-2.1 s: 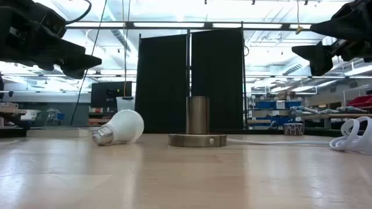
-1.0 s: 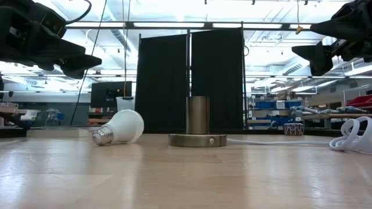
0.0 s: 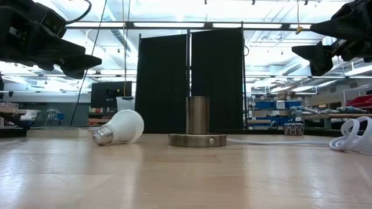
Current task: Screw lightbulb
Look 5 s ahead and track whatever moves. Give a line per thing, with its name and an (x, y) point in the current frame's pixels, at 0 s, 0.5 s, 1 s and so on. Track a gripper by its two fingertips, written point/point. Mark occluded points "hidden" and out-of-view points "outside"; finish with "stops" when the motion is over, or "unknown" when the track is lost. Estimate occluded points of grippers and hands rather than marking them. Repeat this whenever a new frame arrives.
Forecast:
robot's left gripper: (102, 65)/(87, 55) (102, 65)/(87, 55) (101, 66)/(87, 53) (104, 47)/(93, 23) outside outside (97, 14)/outside outside (110, 3)/outside (129, 12)/outside (117, 50)/(129, 31)
robot's right gripper: (310, 29)/(291, 49) (310, 29)/(291, 49) (310, 29)/(291, 49) (310, 29)/(291, 49) outside/(295, 15) outside outside outside outside outside outside/(229, 14)

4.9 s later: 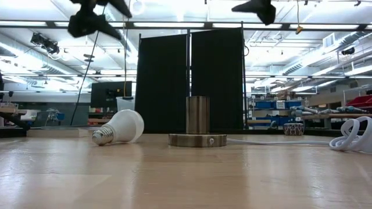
white light bulb: (120, 127) (120, 127) (120, 127) (120, 127) (124, 127) (132, 118) (163, 72) (199, 10) hidden hidden hidden
robot's left gripper: (121, 42)/(132, 23) (105, 86)/(122, 71) (89, 109)/(108, 98) (92, 132)/(119, 124) (107, 144)/(134, 139) (120, 139)/(131, 137) (152, 91)/(161, 84) (197, 28)/(202, 10) outside outside outside
robot's right gripper: outside/(231, 10) outside/(227, 13) outside/(225, 10) outside/(225, 10) outside/(225, 10) outside/(224, 11) outside/(223, 5) outside outside outside outside

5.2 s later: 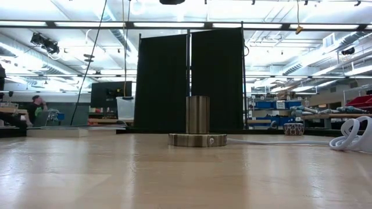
robot's left gripper: outside outside outside outside outside outside outside outside (164, 21)/(167, 3) (152, 19)/(155, 3) (113, 18)/(115, 10)
robot's right gripper: outside outside outside outside outside outside outside outside outside/(213, 13) (213, 32)/(206, 50) (204, 47)/(199, 63)

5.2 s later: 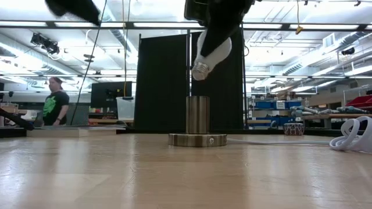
white light bulb: (212, 52) (214, 62) (215, 72) (213, 73) (208, 69) (204, 67) (206, 71) (208, 74) (209, 76) stops
robot's left gripper: (102, 32)/(102, 24) (105, 74)/(107, 63) (144, 78)/(146, 70) (168, 84)/(173, 77) (184, 79)/(189, 72) (192, 86)/(198, 80) (191, 87)/(197, 81) (186, 96)/(193, 89) (187, 95)/(194, 88) (189, 91)/(196, 82) (190, 86)/(202, 74)
robot's right gripper: (204, 53)/(198, 69) (203, 79)/(199, 89) (219, 94)/(214, 99) (206, 77)/(202, 85) (203, 74)/(201, 84) (196, 69)/(197, 82) (200, 74)/(198, 84) (202, 83)/(199, 91) (196, 79)/(193, 89) (183, 42)/(182, 59) (239, 20)/(231, 41)

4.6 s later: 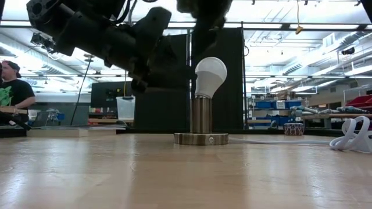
white light bulb: (210, 78) (210, 78) (210, 78) (210, 78) (210, 78) (210, 78) (210, 78) (210, 78) (200, 79) (187, 80) (213, 119)
brass lamp base: (201, 124) (201, 124) (201, 124) (201, 124) (201, 124) (201, 124) (201, 124) (201, 124) (188, 124) (171, 124) (167, 124)
white power cord: (343, 137) (343, 137) (343, 137) (343, 137) (343, 137) (343, 137) (343, 137) (343, 137) (333, 137) (321, 138) (316, 138)
robot's left gripper: (190, 89)/(199, 79) (188, 84)/(200, 72) (184, 65)/(195, 50) (189, 44)/(197, 27) (190, 42)/(198, 23) (179, 43)/(185, 26) (179, 44)/(185, 27) (181, 45)/(187, 30) (182, 44)/(186, 29) (178, 45)/(181, 29) (156, 58)/(158, 42)
robot's right gripper: (195, 40)/(193, 57) (243, 18)/(235, 39) (251, 37)/(250, 57) (234, 89)/(239, 103) (219, 110)/(227, 117) (230, 108)/(235, 119) (221, 104)/(222, 108) (217, 111)/(217, 113) (208, 108)/(208, 108) (185, 102)/(185, 102) (191, 102)/(191, 103)

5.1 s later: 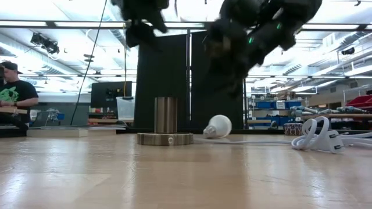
white light bulb: (218, 127) (231, 127) (234, 127) (228, 127) (221, 127) (220, 127) (222, 127) (222, 127) (211, 127) stops
brass lamp base: (166, 124) (166, 124) (166, 124) (166, 124) (166, 124) (166, 124) (166, 124) (166, 124) (166, 124) (164, 124) (158, 124)
robot's left gripper: (163, 55)/(169, 38) (207, 75)/(219, 58) (224, 89)/(236, 78) (216, 105)/(229, 100) (202, 117)/(217, 113) (213, 119)/(227, 113) (217, 116)/(229, 111) (211, 122)/(223, 118) (206, 124)/(214, 121) (209, 122)/(212, 123) (208, 134)/(208, 138)
robot's right gripper: (197, 90)/(197, 91) (264, 77)/(265, 78) (271, 112)/(278, 117) (252, 113)/(259, 118) (220, 117)/(227, 121) (221, 124)/(227, 128) (226, 116)/(232, 122) (248, 118)/(255, 124) (232, 123)/(239, 130) (232, 123)/(239, 130) (229, 120)/(236, 128)

